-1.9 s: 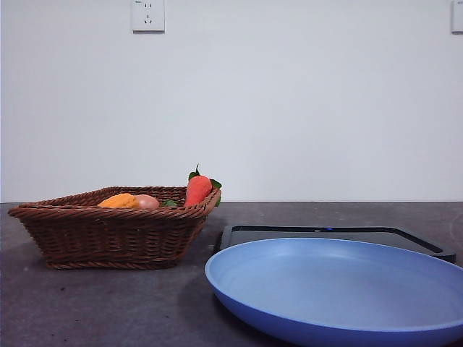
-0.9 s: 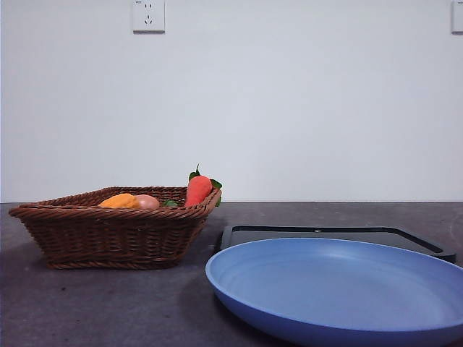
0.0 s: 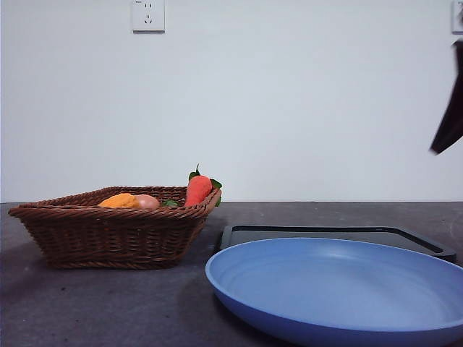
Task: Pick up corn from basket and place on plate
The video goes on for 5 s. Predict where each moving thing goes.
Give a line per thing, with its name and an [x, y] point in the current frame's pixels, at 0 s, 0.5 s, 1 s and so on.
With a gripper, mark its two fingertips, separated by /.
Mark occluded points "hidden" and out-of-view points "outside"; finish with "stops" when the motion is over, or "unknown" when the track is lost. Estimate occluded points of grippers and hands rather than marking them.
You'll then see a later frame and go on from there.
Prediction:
orange corn cob: [119, 205] [119, 205] [119, 205] [119, 205] [119, 205] [119, 200] [119, 173] [204, 81] [289, 136] [293, 141] [334, 157]
blue plate: [343, 291] [343, 290] [337, 284] [337, 164] [352, 116] [352, 112] [351, 111] [323, 150] [316, 169] [315, 165] [319, 176]
left gripper: outside outside outside [38, 111]/[85, 90] [91, 194]/[131, 195] [97, 203]/[135, 205] [101, 168]/[135, 174] [177, 84]/[221, 72] [257, 140]/[308, 131] [250, 149]/[317, 142] [251, 66]/[301, 32]
right gripper: [433, 152]/[462, 165] [408, 251]/[438, 266] [414, 256]/[422, 260] [406, 150]/[413, 155] [425, 102]/[431, 108] [426, 99]/[432, 105] [425, 98]/[431, 104] [395, 145]/[401, 149] [389, 161]/[395, 166] [388, 159]/[394, 164] [398, 169]/[405, 174]

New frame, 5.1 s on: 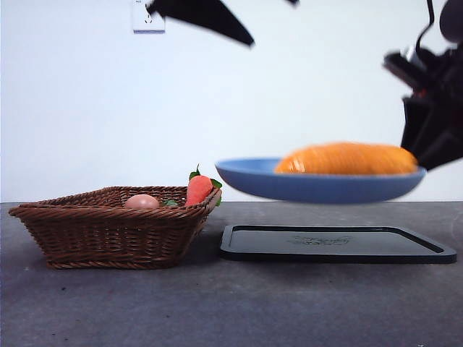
orange corn cob: [346, 162] [341, 189] [345, 221] stops
blue plate: [320, 179] [324, 200] [328, 230] stops
left gripper: [252, 45]/[297, 4] outside outside outside [130, 21]/[140, 12] [127, 50]/[133, 42] [110, 79]/[114, 74] [101, 90]/[104, 86] [45, 86]/[49, 81] outside outside
right gripper: [401, 172]/[408, 177] [391, 193]/[395, 198] [395, 193]/[405, 200] [395, 112]/[420, 128] outside outside outside outside outside outside outside

